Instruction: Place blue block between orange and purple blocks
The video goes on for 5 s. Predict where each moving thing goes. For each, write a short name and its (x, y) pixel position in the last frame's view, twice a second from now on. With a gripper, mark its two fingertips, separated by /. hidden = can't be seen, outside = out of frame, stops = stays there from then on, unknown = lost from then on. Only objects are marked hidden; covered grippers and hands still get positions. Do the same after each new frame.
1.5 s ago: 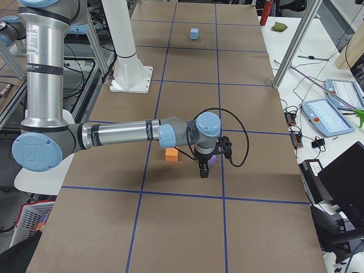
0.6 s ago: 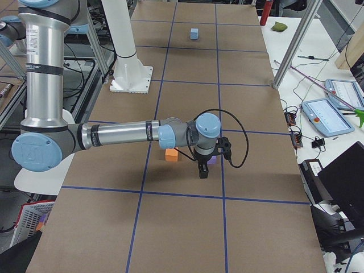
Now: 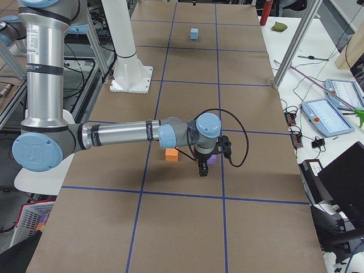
light blue block: (194, 34) (194, 34) (194, 34) (194, 34) (194, 34) (194, 36) (194, 45) (193, 57) (192, 77) (190, 90) (189, 92)
robot's left gripper: (195, 1)/(194, 5) (196, 13)/(194, 18) (196, 26)/(195, 32) (195, 27)/(194, 33) (195, 28)/(194, 34) (194, 30)/(194, 35) (197, 36)/(198, 39) (193, 55)/(194, 58) (193, 77)/(194, 81) (190, 87)/(190, 92) (192, 82)/(193, 90)
robot's right gripper: (199, 155)/(201, 173) (198, 154)/(201, 172) (198, 154)/(201, 172) (198, 154)/(201, 172) (199, 153)/(201, 172) (199, 153)/(201, 171) (198, 150)/(201, 168) (197, 149)/(201, 167) (198, 147)/(203, 165) (200, 144)/(204, 161) (202, 132)/(206, 149)

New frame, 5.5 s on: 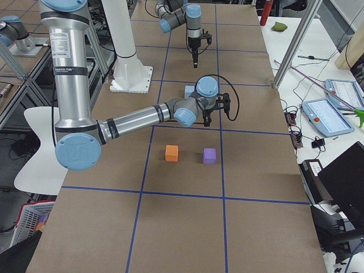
light blue block: (189, 92) hidden hidden (189, 92) (189, 92) (189, 93) (193, 94) (196, 96) (196, 110) (193, 135) (192, 147)
robot's left gripper: (195, 62)/(196, 68) (197, 41)/(195, 47) (202, 29)/(199, 36) stops
robot's right gripper: (205, 108)/(206, 124) (202, 87)/(201, 101) (192, 77)/(191, 88) (189, 80)/(188, 90) (189, 86)/(189, 95) (190, 89)/(190, 97) (192, 90)/(192, 96) (198, 87)/(198, 94) (201, 110)/(201, 118) (195, 133)/(195, 142) (194, 144)/(194, 154)

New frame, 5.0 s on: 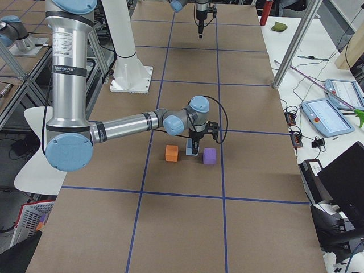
light blue block: (192, 147) (192, 150) (192, 153) stops
robot's left gripper: (202, 32)/(201, 38) (201, 32)/(200, 38) (201, 33)/(200, 38) (201, 33)/(200, 39) (201, 33)/(200, 39) (201, 33)/(200, 39) (201, 31)/(200, 37) (205, 14)/(202, 20) outside/(202, 2) outside outside
robot's right gripper: (194, 144)/(194, 153) (193, 149)/(193, 159) (194, 151)/(194, 160) (194, 151)/(194, 161) (195, 151)/(194, 162) (195, 146)/(195, 160) (196, 144)/(196, 159) (198, 155)/(199, 172) (198, 162)/(200, 181) (197, 160)/(200, 179) (203, 156)/(206, 175)

